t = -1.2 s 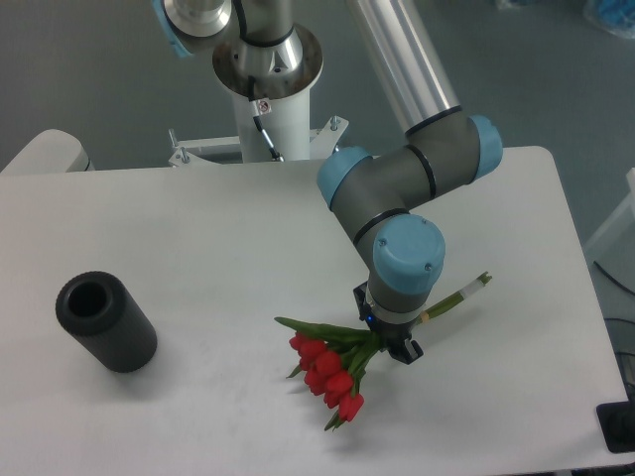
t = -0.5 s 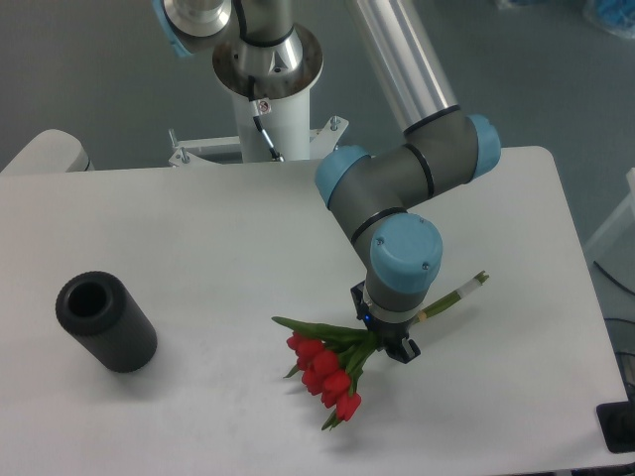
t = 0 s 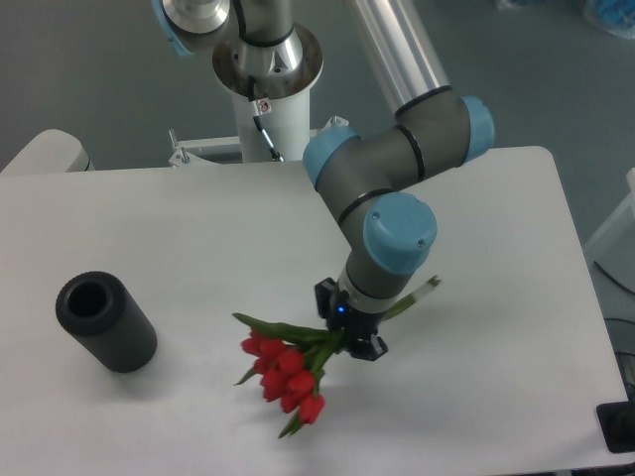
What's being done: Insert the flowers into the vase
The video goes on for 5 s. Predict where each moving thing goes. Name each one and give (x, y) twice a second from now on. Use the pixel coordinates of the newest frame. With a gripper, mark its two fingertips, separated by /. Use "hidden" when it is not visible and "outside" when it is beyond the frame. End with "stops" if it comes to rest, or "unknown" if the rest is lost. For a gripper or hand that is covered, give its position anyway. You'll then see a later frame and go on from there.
red tulip bouquet: (312, 354) (229, 362) (165, 332) (106, 293) (60, 251) (26, 230) (24, 237) (27, 245) (36, 255) (43, 263) (48, 268)
gripper: (340, 345)/(338, 342) (260, 355)/(260, 355) (193, 357)/(193, 357) (124, 314)/(124, 314) (53, 269)/(53, 269) outside (7, 261)/(6, 259) (15, 265)/(15, 262) (28, 278)/(27, 273) (41, 289)/(39, 281) (50, 292)/(48, 279)

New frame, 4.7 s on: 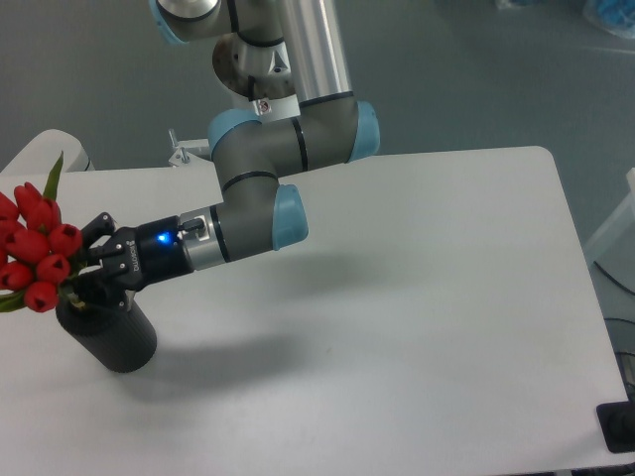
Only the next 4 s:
red tulip bouquet: (46, 265) (50, 270) (54, 277) (58, 282) (57, 281) (56, 271) stops
gripper: (45, 288)/(44, 278) (57, 300)/(54, 279) (77, 321)/(67, 266) (95, 325)/(82, 265) (132, 321)/(113, 263) (186, 328)/(158, 271) (309, 353)/(267, 303) (375, 362)/(331, 320) (406, 356)/(363, 317)

